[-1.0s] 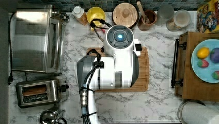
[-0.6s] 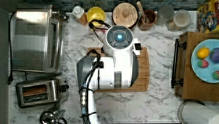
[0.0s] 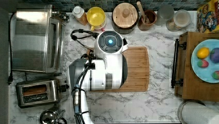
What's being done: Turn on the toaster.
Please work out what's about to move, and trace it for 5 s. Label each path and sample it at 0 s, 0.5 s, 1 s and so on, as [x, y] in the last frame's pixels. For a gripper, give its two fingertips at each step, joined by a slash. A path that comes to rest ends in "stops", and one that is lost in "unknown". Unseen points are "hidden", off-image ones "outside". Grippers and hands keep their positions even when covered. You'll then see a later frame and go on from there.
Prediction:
gripper: [104, 59]/[100, 59] [95, 71]/[92, 70] [81, 81]/[78, 82] [73, 84]/[70, 85] [72, 87]/[68, 88] [69, 88]/[66, 89] [62, 93]/[59, 94] [65, 89]/[62, 90] [66, 88]/[63, 89] [68, 87]/[65, 88] [69, 86]/[66, 86]

